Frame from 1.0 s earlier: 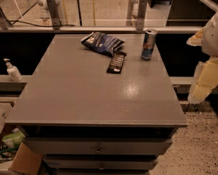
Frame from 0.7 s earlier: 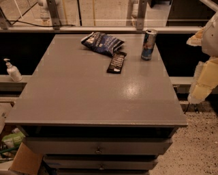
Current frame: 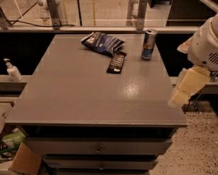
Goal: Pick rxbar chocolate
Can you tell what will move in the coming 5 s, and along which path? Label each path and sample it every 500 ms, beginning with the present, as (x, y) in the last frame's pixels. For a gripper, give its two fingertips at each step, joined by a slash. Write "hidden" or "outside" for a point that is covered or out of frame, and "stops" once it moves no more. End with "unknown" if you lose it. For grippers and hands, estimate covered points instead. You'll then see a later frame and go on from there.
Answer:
robot gripper: (172, 105)/(178, 49) (154, 99)/(169, 50) (143, 94)/(161, 49) (136, 93)/(158, 52) (124, 88)/(148, 53) (113, 83)/(139, 53) (106, 78)/(131, 52) (101, 75)/(127, 52) (103, 73)/(128, 54) (103, 72)/(128, 55) (105, 70)/(126, 57)

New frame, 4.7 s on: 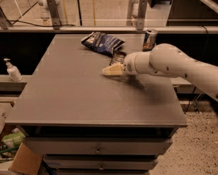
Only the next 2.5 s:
dark chocolate rxbar: (117, 62) (117, 61) (117, 60) (117, 59) (117, 55) (118, 48)
robot gripper: (103, 72)/(128, 56) (106, 70)/(125, 57) (110, 67)/(122, 59) (110, 66)/(121, 59) (112, 63)/(122, 54) (114, 58)/(125, 47)

